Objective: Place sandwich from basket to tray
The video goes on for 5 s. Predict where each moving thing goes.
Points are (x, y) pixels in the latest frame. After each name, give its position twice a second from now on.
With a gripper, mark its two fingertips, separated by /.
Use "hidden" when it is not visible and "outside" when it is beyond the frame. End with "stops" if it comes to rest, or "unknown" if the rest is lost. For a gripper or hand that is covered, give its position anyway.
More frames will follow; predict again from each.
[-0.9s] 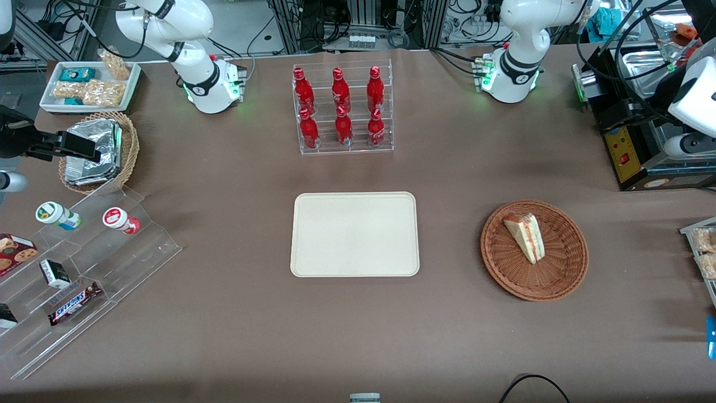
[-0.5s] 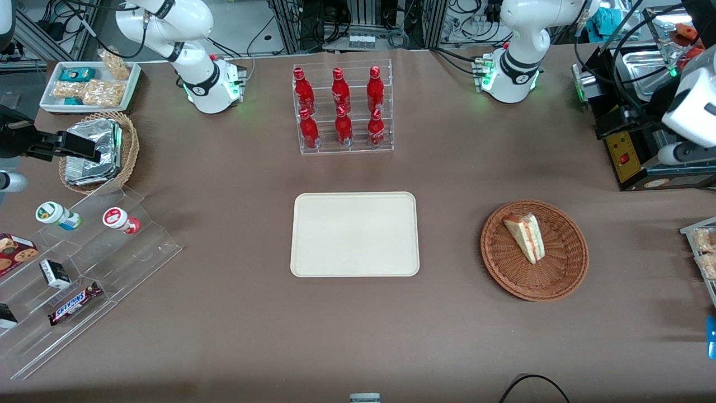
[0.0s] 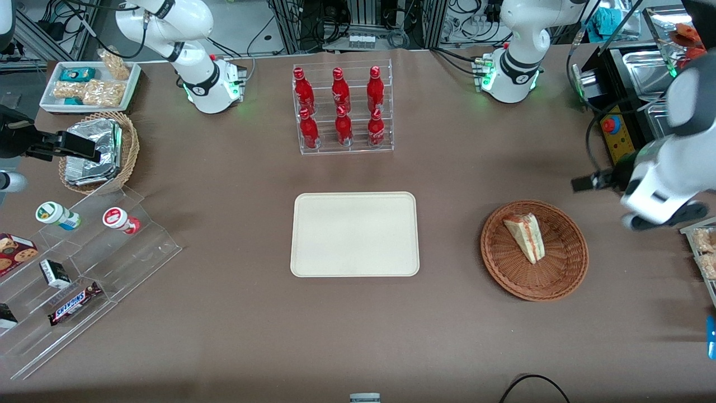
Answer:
triangular sandwich: (526, 237) (526, 237) (526, 237) (526, 237) (525, 237) (493, 238) (422, 234) (371, 226) (364, 224) stops
gripper: (575, 185)/(614, 176) (542, 225)/(569, 209) (530, 233)/(553, 215) (515, 235)/(538, 219) (520, 229)/(527, 225) (487, 227)/(492, 225) (397, 214)/(402, 213) (373, 208)/(380, 208) (361, 210)/(372, 208) (365, 222)/(393, 215) (468, 224)/(504, 213)

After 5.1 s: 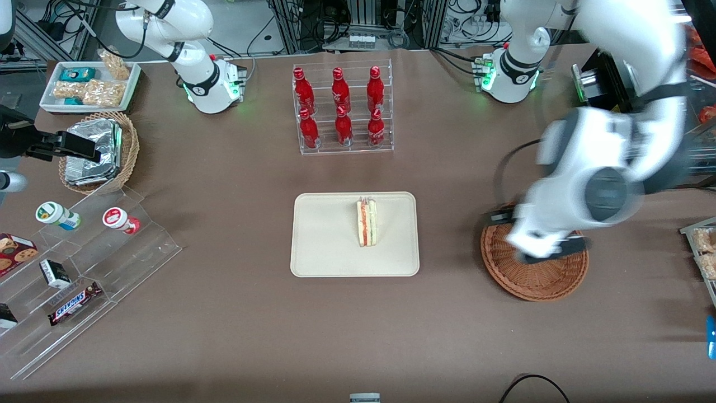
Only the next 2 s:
gripper: (495, 217)/(532, 208) (590, 200)/(629, 192) (601, 171)/(644, 164) (595, 157)/(638, 150) (594, 151)/(637, 145)

